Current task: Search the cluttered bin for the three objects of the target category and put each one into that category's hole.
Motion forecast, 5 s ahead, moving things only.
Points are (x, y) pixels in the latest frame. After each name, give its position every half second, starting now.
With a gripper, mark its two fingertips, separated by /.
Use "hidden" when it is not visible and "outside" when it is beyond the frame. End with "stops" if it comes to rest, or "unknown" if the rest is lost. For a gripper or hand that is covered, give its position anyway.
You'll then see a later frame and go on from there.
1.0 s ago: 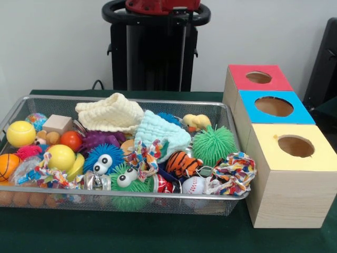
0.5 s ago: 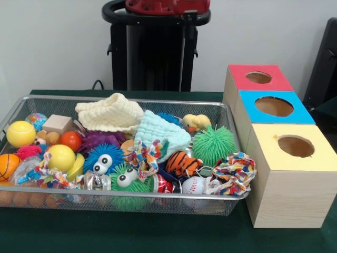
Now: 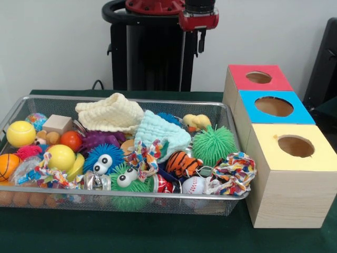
gripper: (197, 51)/(197, 51) (196, 67)/(196, 67) (200, 71)/(187, 72) (200, 79)/(187, 80) (200, 100)/(186, 98) (195, 118)/(181, 114) (195, 122)/(181, 116) (194, 121)/(181, 115) (195, 117)/(182, 110) (202, 104)/(189, 97) (200, 102)/(187, 95)

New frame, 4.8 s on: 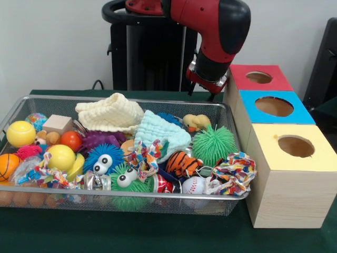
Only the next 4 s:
gripper: (202, 102)/(189, 95) (199, 96)/(185, 89) (200, 84)/(185, 77) (202, 122)/(184, 114) (213, 145)/(191, 137) (227, 146)/(205, 139) (230, 158)/(208, 152) (229, 163)/(208, 158) (232, 167)/(210, 162)

